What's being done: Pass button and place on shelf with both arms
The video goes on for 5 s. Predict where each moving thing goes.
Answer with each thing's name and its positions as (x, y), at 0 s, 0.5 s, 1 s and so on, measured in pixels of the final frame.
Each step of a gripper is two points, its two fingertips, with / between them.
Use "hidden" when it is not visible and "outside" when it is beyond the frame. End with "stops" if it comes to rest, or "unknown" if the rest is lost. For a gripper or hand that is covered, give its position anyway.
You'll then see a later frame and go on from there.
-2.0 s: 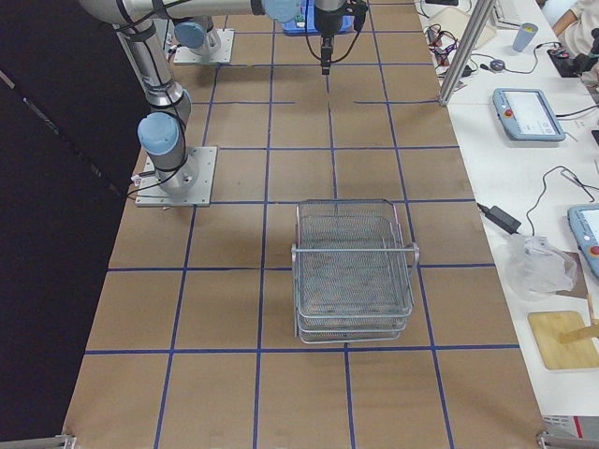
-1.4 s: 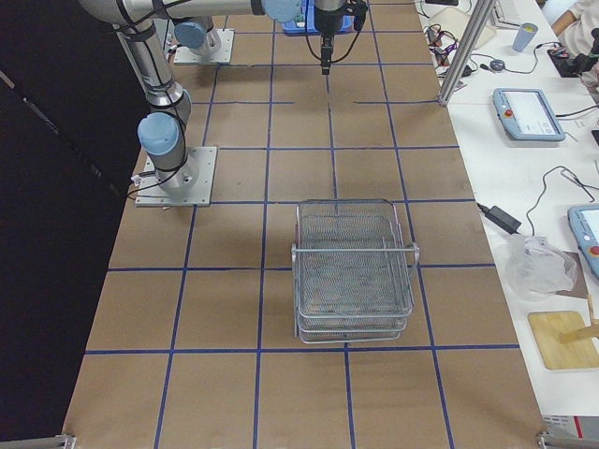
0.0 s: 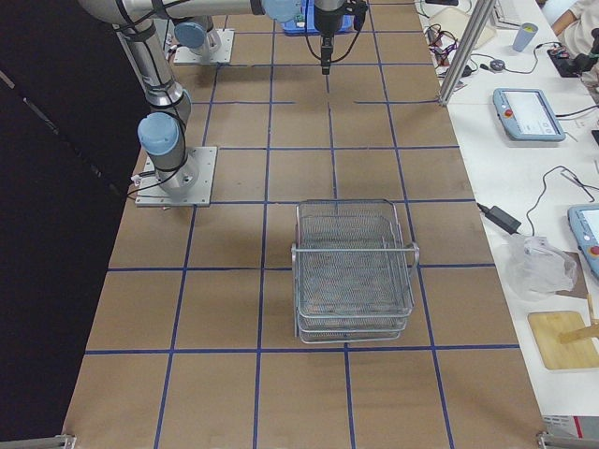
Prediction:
robot's left gripper: outside outside outside outside outside outside outside (319, 6)/(336, 2) (319, 11)/(336, 8) stops

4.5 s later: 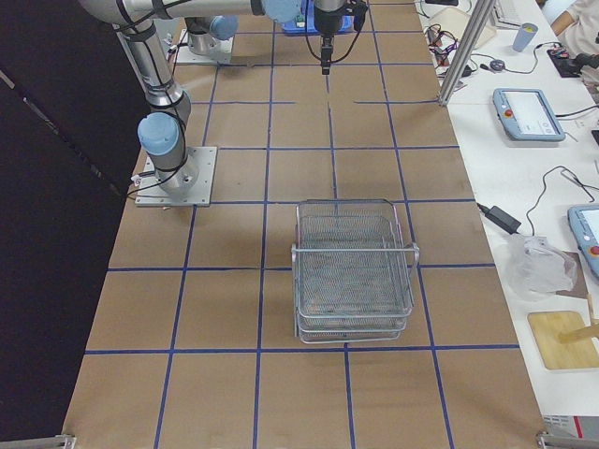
robot's left gripper: (319, 13)/(336, 10) (318, 15)/(335, 12) (318, 18)/(334, 16) (317, 20)/(331, 18) (319, 21)/(327, 20) (323, 17)/(330, 16) (330, 10)/(339, 10) (336, 21)/(345, 22) (332, 39)/(342, 40) (328, 50)/(339, 51) (325, 52)/(336, 52)
robot's right gripper: (328, 55)/(326, 74) (328, 55)/(326, 74) (328, 55)/(326, 75) (328, 55)/(326, 75) (328, 55)/(326, 74) (328, 55)/(326, 75) (328, 56)/(331, 76) (323, 59)/(338, 76) (314, 57)/(338, 69) (302, 54)/(330, 62) (308, 56)/(336, 55)

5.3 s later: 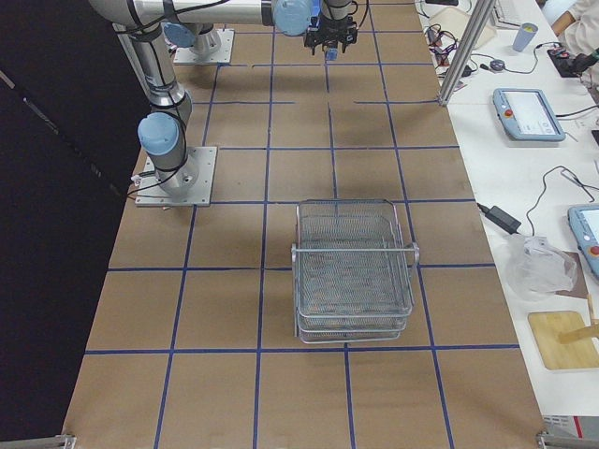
red and blue push button: (330, 52) (330, 52) (330, 51) (330, 50) (329, 49) (328, 48) (328, 48) (330, 52) (338, 72) (349, 115) (350, 164)
robot's left gripper: (325, 52)/(335, 53) (324, 52)/(335, 52) (324, 51)/(335, 51) (322, 49)/(333, 49) (321, 49)/(332, 49) (320, 48)/(331, 48) (320, 47)/(331, 47) (315, 44)/(337, 44) (320, 38)/(345, 37) (330, 20)/(351, 20) outside
robot's right gripper: (314, 54)/(342, 52) (316, 51)/(343, 51) (317, 52)/(344, 53) (317, 50)/(343, 52) (316, 49)/(340, 51) (321, 51)/(333, 52) (321, 51)/(333, 51) (322, 52)/(334, 52) (331, 71)/(343, 72) (346, 125)/(359, 126) (345, 194)/(359, 194)

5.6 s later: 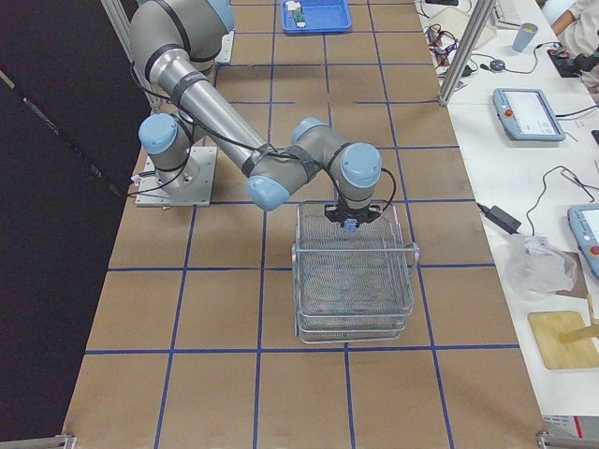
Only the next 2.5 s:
robot's right gripper: (342, 225)/(356, 225) (335, 221)/(362, 223) (329, 191)/(362, 195) (331, 126)/(362, 132) (328, 69)/(355, 77) (333, 56)/(351, 70)

